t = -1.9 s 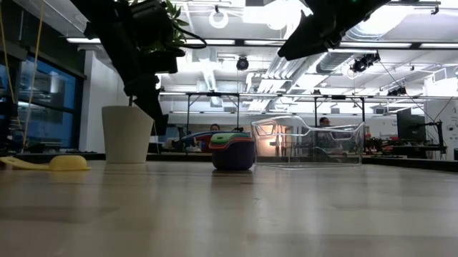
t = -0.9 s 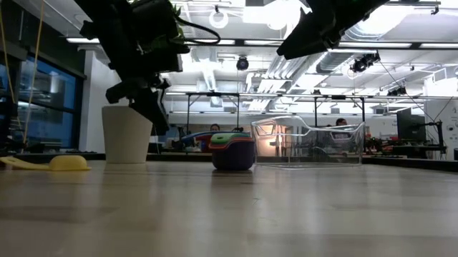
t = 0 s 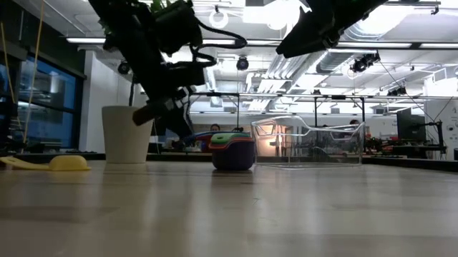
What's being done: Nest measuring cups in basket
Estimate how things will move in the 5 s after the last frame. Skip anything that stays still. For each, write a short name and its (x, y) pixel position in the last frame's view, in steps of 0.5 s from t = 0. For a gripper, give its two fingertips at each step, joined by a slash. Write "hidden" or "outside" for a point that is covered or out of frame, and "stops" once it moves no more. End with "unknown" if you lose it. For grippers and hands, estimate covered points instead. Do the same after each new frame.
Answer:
robot's left gripper: (195, 141)/(195, 141) (206, 131)/(206, 131) (197, 95)/(197, 95) (180, 96)/(180, 96) (180, 97)/(180, 97) (180, 97)/(180, 97) (180, 97)/(180, 97) (180, 97)/(180, 97) (180, 97)/(180, 97) (184, 91)/(184, 91) (183, 91)/(183, 91)

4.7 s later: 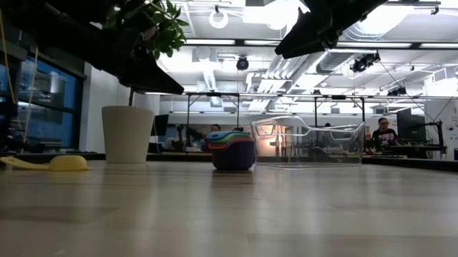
yellow measuring cup: (56, 163) (56, 163) (56, 163) (56, 163) (56, 163) (68, 165) (80, 167) (93, 168) (93, 168) (107, 168) (120, 168)
robot's left gripper: (183, 91)/(183, 91) (183, 91)/(183, 91) (161, 92)/(162, 91) (105, 112)/(108, 111) (53, 139)/(58, 140) (30, 156)/(32, 162) (14, 166)/(12, 172) (72, 164)/(71, 164) (66, 147)/(64, 145) (36, 169)/(37, 163) (57, 154)/(58, 143)

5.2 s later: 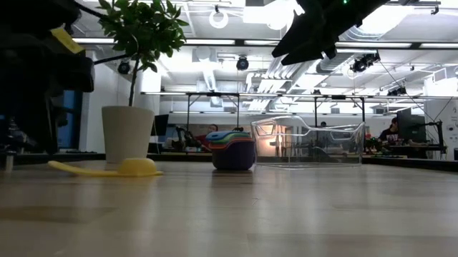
yellow measuring cup: (120, 168) (120, 168) (120, 168) (120, 168) (120, 168) (122, 168) (134, 118) (157, 46) (181, 41) (201, 74) (219, 91)
robot's left gripper: (52, 153)/(45, 141) (76, 106)/(55, 97) (80, 96)/(51, 100) (46, 106)/outside (61, 159)/(28, 175) (82, 160)/(55, 176) (74, 146)/(73, 146) (127, 34)/(127, 34) (161, 37)/(161, 37) (184, 78)/(184, 78) (200, 84)/(200, 84)
robot's right gripper: (273, 56)/(282, 63) (273, 56)/(282, 63) (274, 56)/(281, 64) (274, 56)/(281, 64) (273, 55)/(281, 64) (273, 55)/(281, 64) (273, 55)/(281, 64) (259, 47)/(266, 59) (238, 41)/(246, 56) (270, 50)/(279, 59) (294, 78)/(309, 80)

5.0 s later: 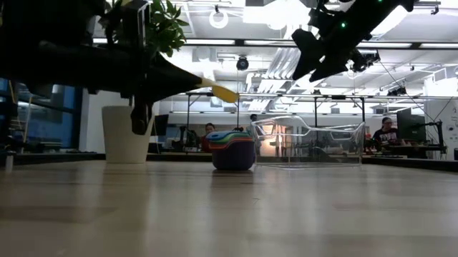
yellow measuring cup: (219, 91) (220, 93) (223, 85) (227, 68) (226, 78) (223, 96) (223, 109) (225, 112) (224, 121) (220, 130) (218, 134)
robot's left gripper: (200, 84)/(200, 84) (201, 83)/(201, 83) (201, 82)/(201, 82) (204, 64)/(204, 63) (197, 75)/(197, 75) (202, 88)/(202, 88) (207, 100)/(207, 100) (211, 101)/(211, 100) (211, 109)/(213, 103) (200, 128)/(205, 111) (183, 137)/(189, 121)
robot's right gripper: (294, 78)/(309, 80) (301, 83)/(317, 85) (302, 86)/(317, 87) (299, 86)/(314, 87) (299, 86)/(314, 88) (288, 79)/(301, 83) (279, 85)/(293, 88) stops

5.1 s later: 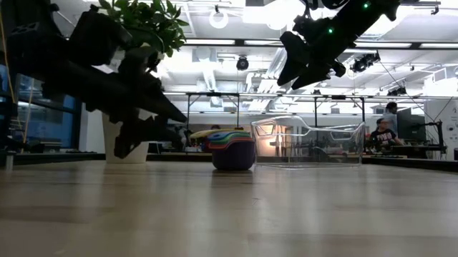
robot's left gripper: (180, 139)/(186, 123) (179, 129)/(180, 128) (201, 140)/(201, 140) (198, 120)/(198, 120) (179, 99)/(179, 99) (182, 91)/(182, 91) (183, 89)/(183, 89) (183, 90)/(183, 90) (183, 90)/(183, 90) (182, 92)/(182, 92) (183, 88)/(183, 88)
robot's right gripper: (278, 84)/(292, 88) (278, 84)/(292, 88) (278, 84)/(292, 88) (275, 84)/(289, 88) (264, 90)/(275, 103) (278, 113)/(292, 124) (260, 117)/(287, 139) (293, 131)/(318, 155) (233, 138)/(261, 170) (236, 147)/(262, 175) (239, 125)/(263, 162)

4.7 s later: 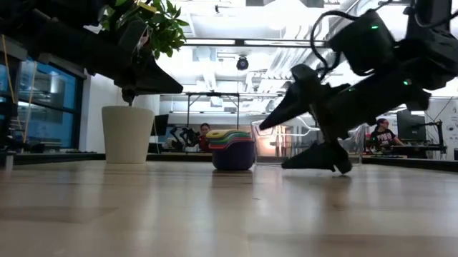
yellow measuring cup: (224, 135) (224, 135) (224, 135) (225, 135) (226, 135) (226, 135) (224, 132) (221, 128) (249, 100) (287, 68) (304, 65)
stack of multicolored measuring cups: (231, 150) (231, 150) (231, 150) (231, 150) (231, 150) (231, 150) (229, 146) (228, 142) (255, 113) (292, 79) (308, 75)
robot's left gripper: (183, 90)/(183, 90) (183, 89)/(183, 89) (184, 88)/(184, 88) (183, 89)/(183, 89) (183, 89)/(183, 89) (183, 89)/(183, 89) (183, 89)/(183, 89) (183, 90)/(183, 90) (177, 73)/(177, 73) (173, 65)/(173, 65) (202, 45)/(202, 45)
robot's right gripper: (260, 130)/(280, 166) (226, 113)/(249, 150) (225, 118)/(250, 156) (208, 121)/(232, 157) (208, 121)/(232, 157) (211, 124)/(230, 153) (217, 136)/(229, 152) (217, 137)/(220, 142) (219, 67)/(221, 72) (276, 68)/(278, 71) (299, 69)/(300, 72)

